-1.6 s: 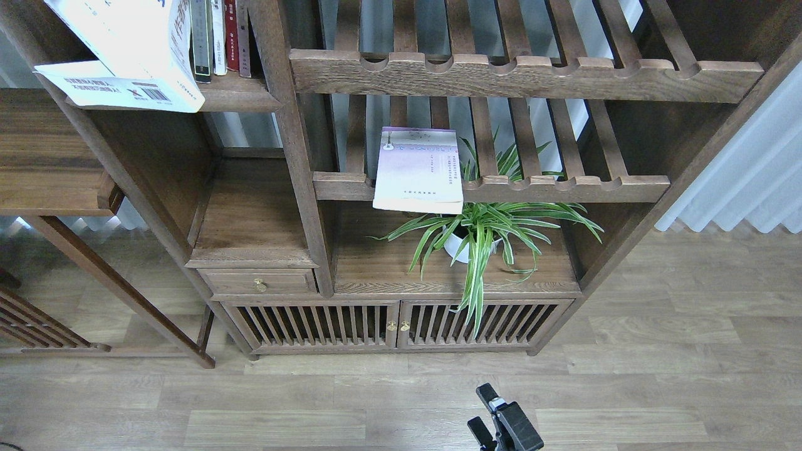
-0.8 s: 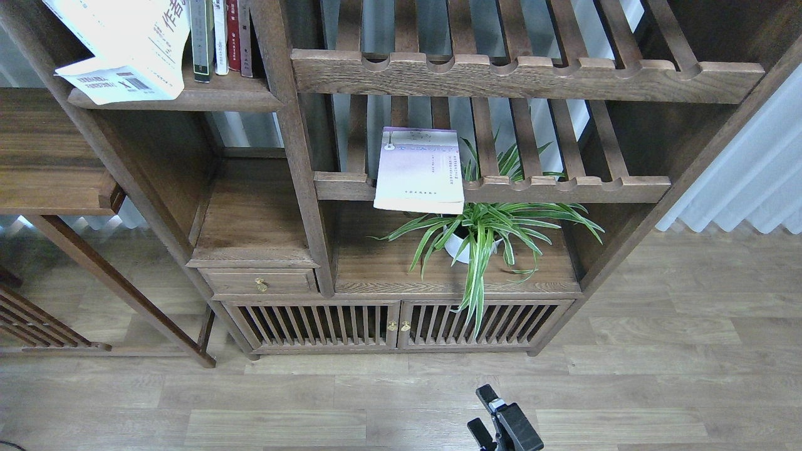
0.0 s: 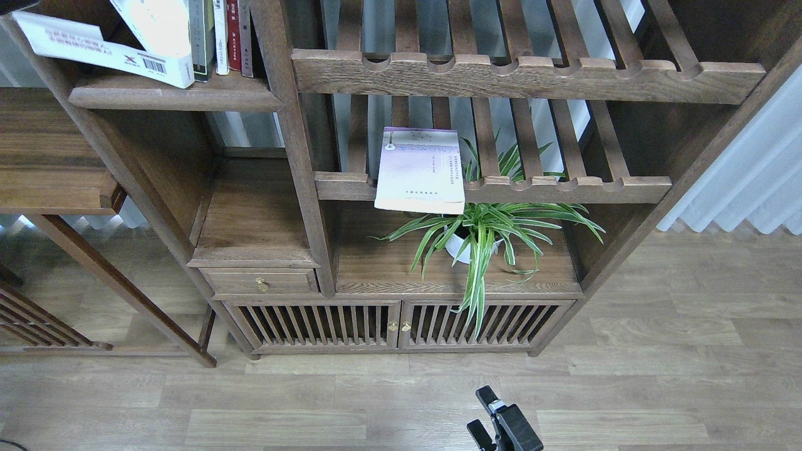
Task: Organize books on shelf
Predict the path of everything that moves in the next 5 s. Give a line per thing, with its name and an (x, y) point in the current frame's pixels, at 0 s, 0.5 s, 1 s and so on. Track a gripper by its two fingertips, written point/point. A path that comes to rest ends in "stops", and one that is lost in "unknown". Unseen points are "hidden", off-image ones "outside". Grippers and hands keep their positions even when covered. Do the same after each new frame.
pale lavender book: (420, 169) (420, 169) (420, 169) (420, 169) (420, 169) (420, 169) (420, 169) (420, 169) (420, 169) (414, 164) (398, 163)
robot's left gripper: outside outside outside outside outside/(113, 52) (141, 183)/(167, 244) (24, 298)/(67, 347) outside/(36, 378) outside/(22, 378) outside/(12, 374) outside/(12, 378)
robot's right gripper: (498, 398)/(449, 421) (498, 399)/(450, 422) (499, 397)/(451, 420) (487, 371)/(439, 395) (437, 321)/(393, 350) (429, 261)/(385, 292) (423, 210)/(378, 241) (440, 194)/(397, 222) (445, 194)/(415, 213) (432, 180)/(429, 182) (404, 174)/(402, 175)

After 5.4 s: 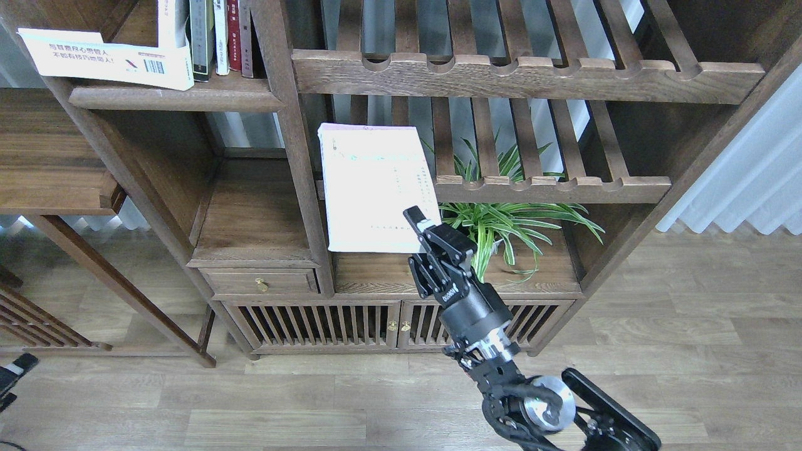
pale lavender book: (378, 189) (356, 279) (310, 336) (298, 362) (300, 366) (301, 373) (286, 379) (219, 352) (120, 267) hidden hidden
robot's left gripper: (3, 351)/(58, 388) (81, 342)/(136, 364) (136, 317)/(187, 341) (167, 292)/(217, 320) (238, 327)/(273, 358) (304, 354)/(308, 358) (272, 358)/(273, 359) (157, 300)/(157, 300) (81, 236)/(82, 237) outside outside
robot's right gripper: (402, 217)/(400, 218) (387, 299)/(384, 301) (349, 348)/(346, 352) (334, 372)/(331, 375) (330, 380)/(327, 384) (330, 382)/(327, 385) (348, 369)/(315, 428) (359, 358)/(325, 414) (362, 358)/(328, 413) (368, 363)/(335, 417) (368, 363)/(335, 416)

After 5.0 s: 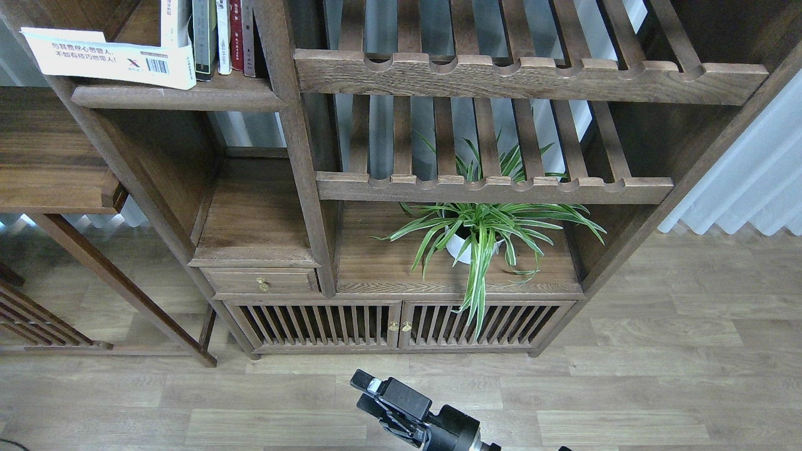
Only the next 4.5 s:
robot's right gripper: (368, 363)/(335, 416) (367, 365)/(334, 419) (368, 365)/(334, 419) (370, 362)/(336, 415) (371, 360)/(337, 413) (376, 358)/(341, 409) (384, 353)/(349, 402) (387, 348)/(351, 397) (387, 349)/(351, 397) (397, 302)/(359, 347)

